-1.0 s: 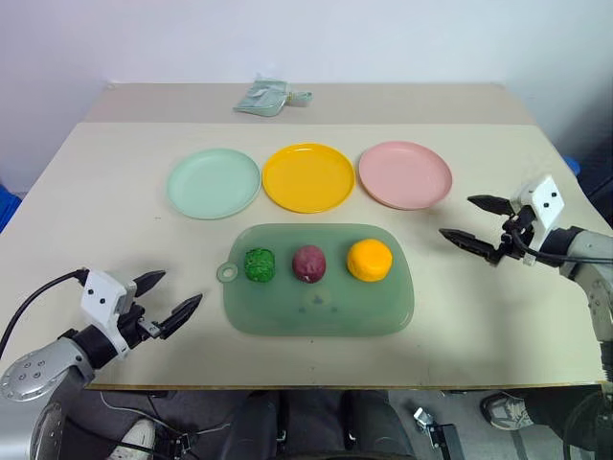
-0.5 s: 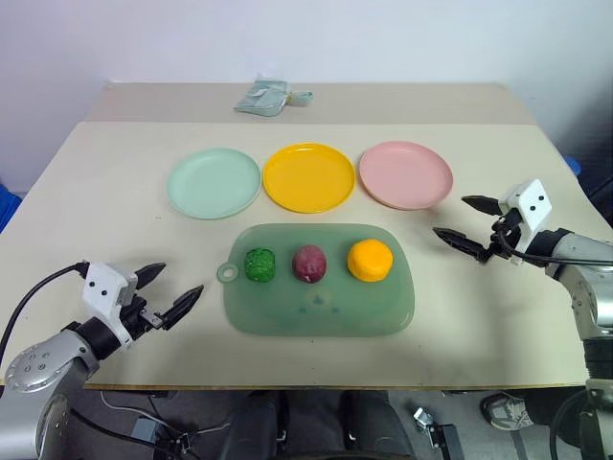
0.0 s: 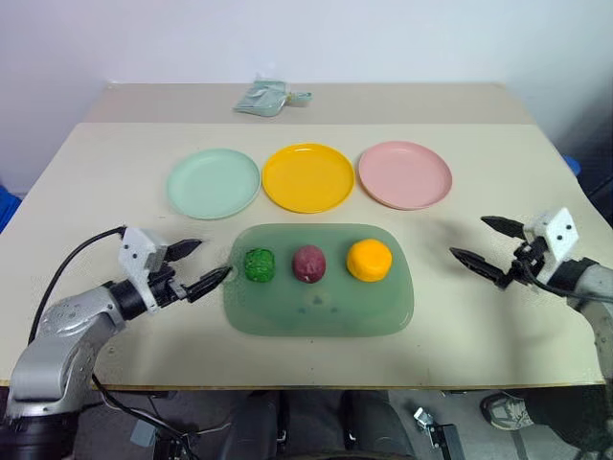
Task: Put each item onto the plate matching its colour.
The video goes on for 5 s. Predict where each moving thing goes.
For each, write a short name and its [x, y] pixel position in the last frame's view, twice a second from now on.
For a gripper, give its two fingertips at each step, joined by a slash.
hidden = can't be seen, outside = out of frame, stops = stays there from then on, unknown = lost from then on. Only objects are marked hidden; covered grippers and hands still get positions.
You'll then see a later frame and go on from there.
green leafy vegetable ball: [260, 265] [263, 260] [254, 237] [211, 182] [205, 188] [202, 190] stops
purple round fruit: [309, 264] [313, 264] [315, 264] [315, 264] [312, 264] [309, 264] [307, 259] [403, 169] [417, 183] stops
yellow-orange round fruit: [370, 260] [374, 261] [375, 262] [375, 261] [373, 261] hidden [370, 260] [370, 260] [374, 260] [351, 236] [326, 207]
left gripper: [203, 241]/[233, 267] [251, 239]/[269, 271] [250, 223]/[267, 246] [199, 166]/[230, 177] [206, 170]/[243, 190] [244, 256]/[262, 296] [235, 259]/[256, 296] [241, 252]/[265, 290] [241, 258]/[267, 296] [220, 243]/[250, 276] [201, 228]/[238, 256]
right gripper: [480, 218]/[449, 248] [446, 242]/[423, 281] [425, 241]/[402, 282] [413, 234]/[391, 275] [398, 233]/[376, 275] [325, 235]/[305, 275] [314, 242]/[298, 269] [409, 149]/[388, 172] [414, 155]/[379, 182] [372, 187]/[347, 222] [341, 173]/[313, 204]

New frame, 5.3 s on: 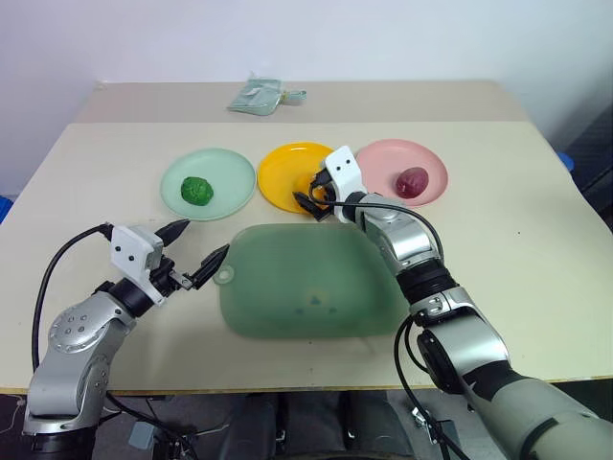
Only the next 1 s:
left gripper: [190, 219]/[230, 244] [173, 232]/[214, 253] [152, 250]/[194, 266]
right gripper: [323, 165]/[292, 193] [380, 181]/[350, 205] [449, 210]/[421, 235]

